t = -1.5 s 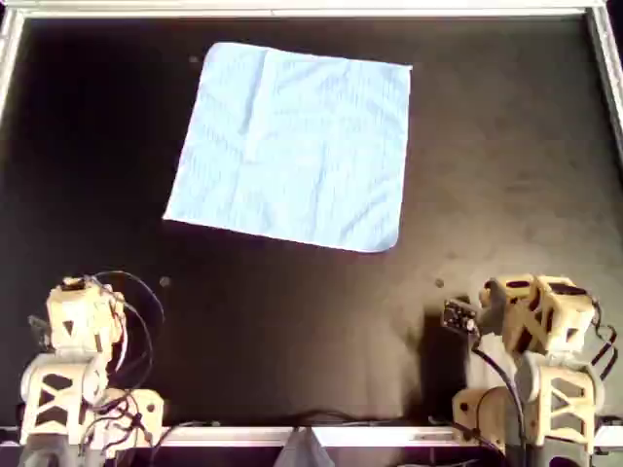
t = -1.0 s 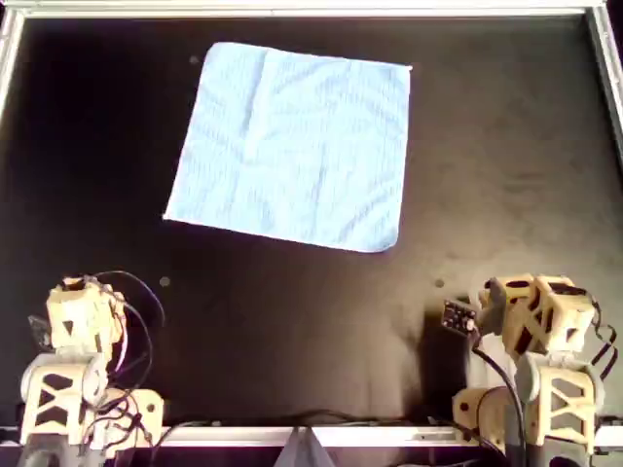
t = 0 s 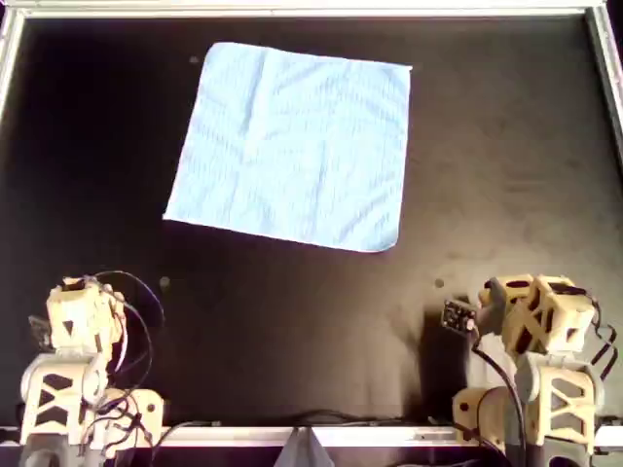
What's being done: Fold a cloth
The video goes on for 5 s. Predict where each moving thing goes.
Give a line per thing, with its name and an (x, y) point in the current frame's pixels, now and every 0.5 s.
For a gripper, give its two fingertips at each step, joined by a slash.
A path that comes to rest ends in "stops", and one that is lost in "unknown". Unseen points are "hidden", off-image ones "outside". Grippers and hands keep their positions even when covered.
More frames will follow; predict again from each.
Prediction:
left gripper: (101, 304)/(109, 306) (101, 304)/(109, 306) (101, 304)/(109, 306) (101, 304)/(109, 306) (132, 286)/(142, 294) (157, 264)/(167, 279) (150, 259)/(166, 280) (148, 256)/(165, 271) (162, 228)/(177, 241) (164, 219)/(180, 234) (167, 211)/(182, 227)
right gripper: (482, 296)/(487, 285) (482, 295)/(487, 284) (482, 294)/(487, 283) (482, 294)/(487, 283) (463, 284)/(466, 271) (443, 279)/(450, 261) (432, 279)/(437, 259) (406, 273)/(402, 260) (391, 261)/(388, 244) (384, 253)/(381, 236) (378, 245)/(373, 227)

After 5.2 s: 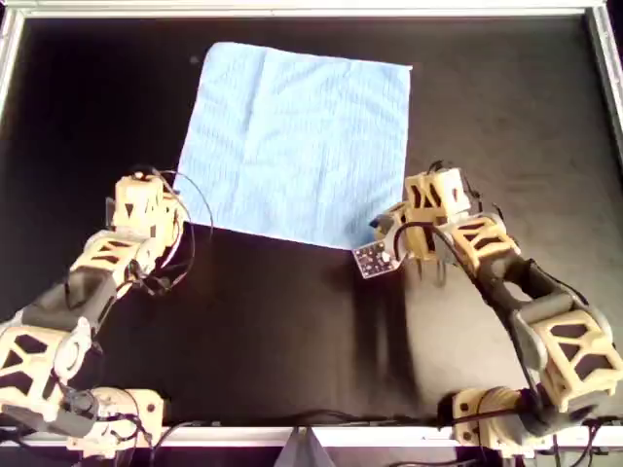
light blue cloth: (294, 147) (295, 147) (297, 148) (295, 158) (290, 175) (289, 177) (289, 163) (288, 147) (288, 137) stops
left gripper: (168, 207)/(183, 224) (182, 212)/(192, 223) (195, 217)/(201, 223) (196, 234)/(200, 238) (185, 257)/(189, 261) (181, 258)/(186, 262) (180, 208)/(185, 212) (181, 152)/(186, 156) (187, 125)/(192, 129) (187, 118)/(194, 123) (181, 116)/(197, 126)
right gripper: (375, 241)/(370, 224) (376, 241)/(373, 229) (377, 240)/(375, 234) (383, 247)/(382, 241) (399, 257)/(398, 252) (410, 256)/(409, 250) (405, 207)/(404, 201) (396, 151)/(395, 145) (382, 118)/(382, 112) (381, 111)/(381, 104) (384, 115)/(385, 99)

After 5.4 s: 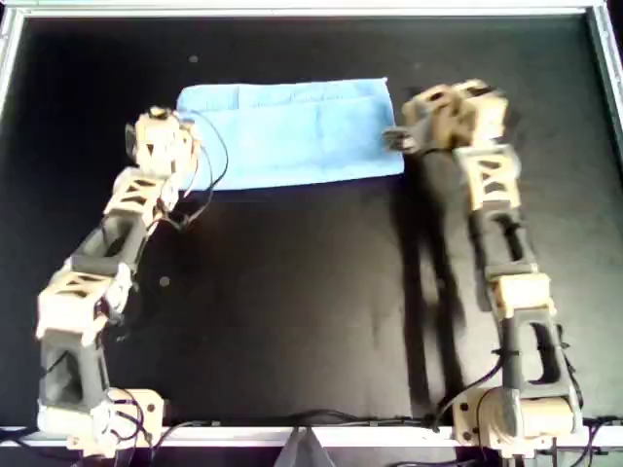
left gripper: (178, 123)/(195, 132) (125, 146)/(138, 149) (106, 178)/(118, 178) (113, 204)/(125, 204) (123, 217)/(134, 216) (138, 226)/(150, 228) (171, 205)/(189, 218) (177, 191)/(196, 205) (181, 182)/(198, 197) (185, 181)/(198, 193) (190, 185)/(196, 190)
right gripper: (400, 120)/(401, 104) (501, 82)/(505, 64) (561, 133)/(567, 115) (520, 226)/(532, 203) (492, 237)/(502, 219) (464, 244)/(471, 225) (422, 216)/(425, 195) (400, 188)/(400, 169) (390, 173)/(388, 153) (386, 164)/(385, 148) (387, 162)/(386, 155)

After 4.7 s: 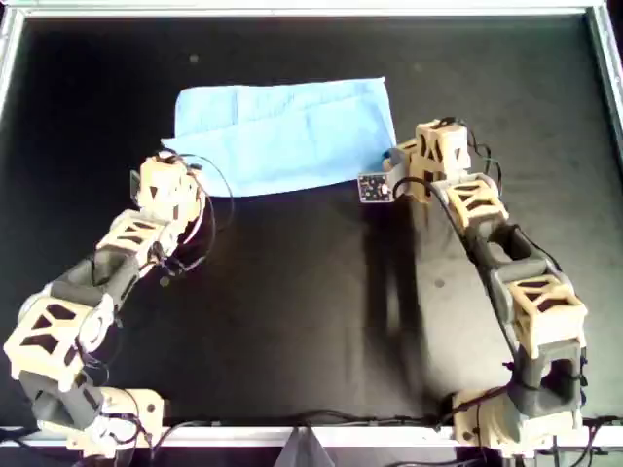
light blue cloth: (282, 139) (283, 139) (287, 143) (295, 172) (304, 198) (305, 208) (305, 213) stops
left gripper: (188, 184)/(197, 192) (192, 186)/(196, 190) (193, 187)/(197, 191) (201, 213)/(205, 216) (209, 235)/(213, 239) (205, 246)/(211, 250) (198, 255)/(206, 259) (188, 255)/(199, 260) (162, 225)/(174, 233) (132, 212)/(145, 224) (132, 212)/(145, 224)
right gripper: (386, 161)/(385, 152) (388, 162)/(387, 157) (394, 166)/(393, 160) (409, 186)/(408, 180) (423, 210)/(422, 204) (425, 228)/(425, 217) (425, 244)/(425, 228) (431, 257)/(433, 238) (454, 256)/(463, 239) (449, 264)/(455, 246) (426, 284)/(428, 266)

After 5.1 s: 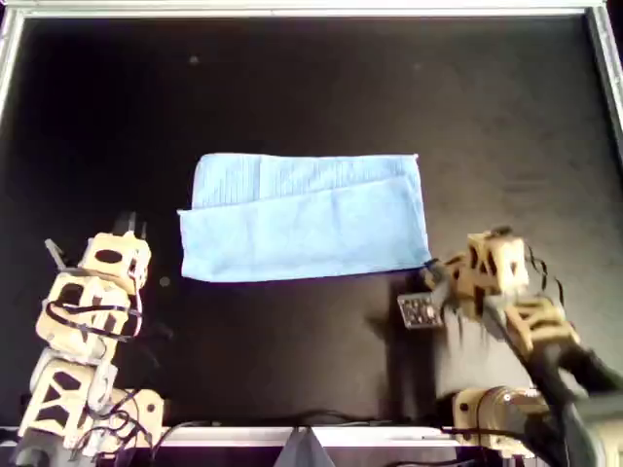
light blue cloth: (305, 217) (305, 217) (305, 217) (306, 218) (302, 214) (281, 214) (262, 214) (252, 217) stops
right gripper: (422, 279)/(424, 262) (421, 262)/(420, 242) (421, 261)/(421, 248) (422, 262)/(422, 256) (426, 224)/(426, 217) (350, 209)/(351, 203) (264, 202)/(265, 196) (211, 225)/(212, 219) (207, 233)/(203, 217) (354, 144)/(357, 125) (464, 166)/(472, 154)

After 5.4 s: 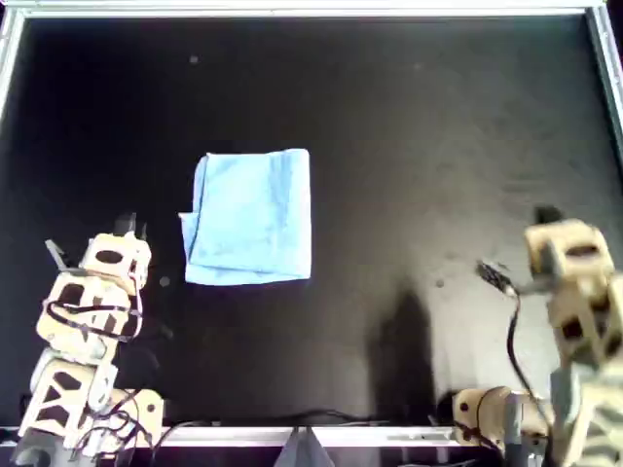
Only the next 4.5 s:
left gripper: (132, 212)/(145, 224) (121, 211)/(132, 222) (108, 231)/(117, 228) stops
right gripper: (537, 211)/(548, 206) (510, 237)/(518, 233) (502, 228)/(509, 223) stops

